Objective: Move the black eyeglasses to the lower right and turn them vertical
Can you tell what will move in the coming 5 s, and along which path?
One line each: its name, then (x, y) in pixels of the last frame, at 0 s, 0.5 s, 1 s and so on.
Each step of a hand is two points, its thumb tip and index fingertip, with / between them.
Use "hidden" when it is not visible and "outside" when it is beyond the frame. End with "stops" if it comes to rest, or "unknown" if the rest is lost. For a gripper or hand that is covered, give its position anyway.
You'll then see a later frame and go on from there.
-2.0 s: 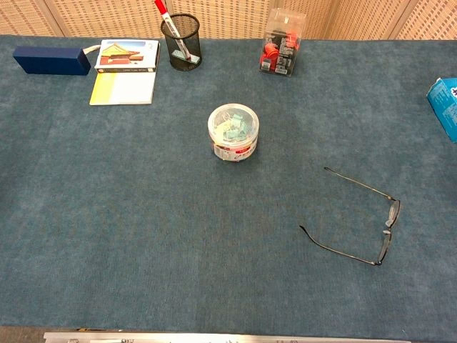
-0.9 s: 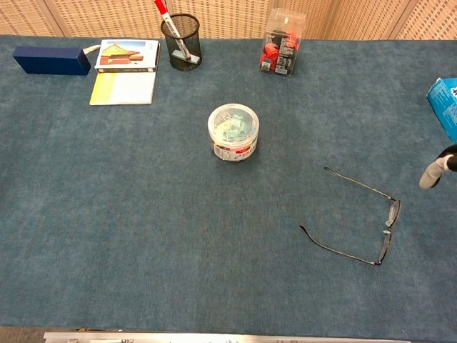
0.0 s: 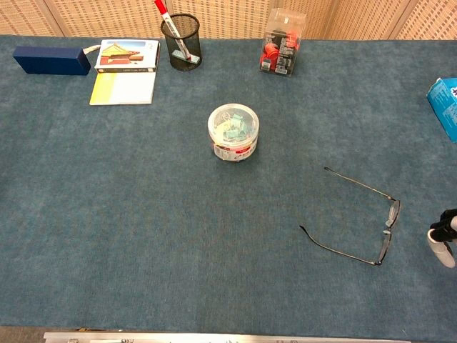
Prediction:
black eyeglasses: (363, 220) (363, 220) (363, 220) (361, 218) (356, 207) (351, 196) (351, 198) (351, 198) (351, 198) (351, 198) (357, 208)
robot hand: (456, 247)/(451, 266) (456, 249)/(435, 267) (438, 254)/(404, 262) (422, 254)/(391, 265) (413, 249)/(376, 254) (400, 239)/(361, 241) (403, 248)/(357, 250) (404, 231)/(351, 231) (400, 208)/(351, 205) (397, 211)/(354, 212) (404, 222)/(361, 225)

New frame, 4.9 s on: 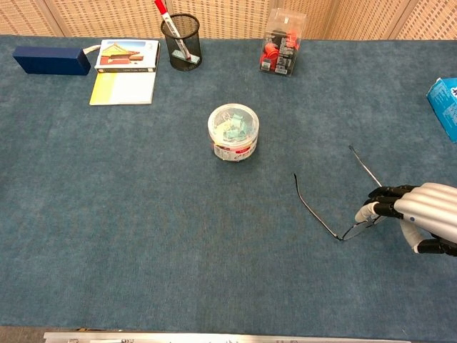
black eyeglasses: (350, 200) (388, 239) (387, 229) (389, 228) (392, 234) (393, 238) stops
robot hand: (400, 219)/(358, 221) (420, 237)/(376, 240) (424, 241)/(380, 244) (420, 241)/(377, 246) (418, 242)/(377, 247) (422, 240)/(378, 242) (427, 230)/(375, 231) (410, 226)/(358, 226) (383, 236)/(336, 223) (373, 257)/(327, 239) (376, 258)/(333, 243)

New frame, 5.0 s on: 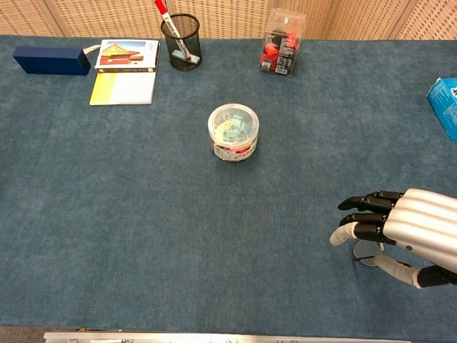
robot hand: (376, 258)/(333, 243) (385, 247)/(344, 230) (398, 228)/(360, 210) (405, 220)/(371, 204) (404, 218)/(372, 203) (402, 219)/(371, 204) (401, 221)/(371, 206) (401, 222)/(367, 205) (412, 212)/(372, 190) (456, 184)/(421, 156) (456, 186)/(448, 151)

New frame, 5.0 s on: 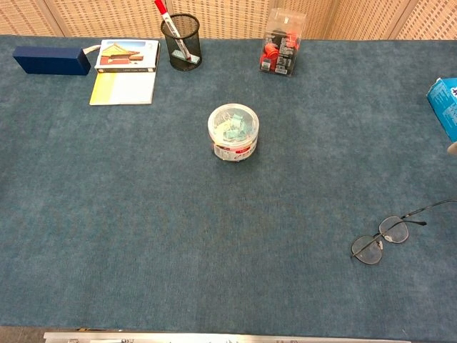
robot hand: (456, 186)/(448, 151) (456, 200)/(446, 166) (456, 204)/(431, 171) (456, 205)/(425, 175) (446, 207)/(410, 181) (453, 205)/(416, 178) (450, 202)/(413, 173) (443, 199)/(406, 169) (442, 199)/(406, 169) (434, 202)/(399, 173) (424, 209)/(390, 182)

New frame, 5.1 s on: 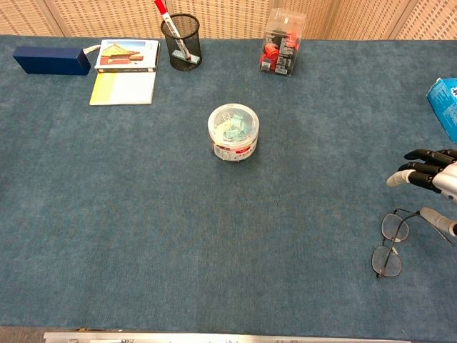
robot hand: (422, 211)/(388, 184) (417, 217)/(386, 192) (412, 228)/(379, 203) (407, 233)/(376, 209) (404, 236)/(370, 210) (403, 237)/(363, 202) (402, 237)/(361, 201) (401, 239)/(360, 202) (416, 197)/(378, 147) outside outside

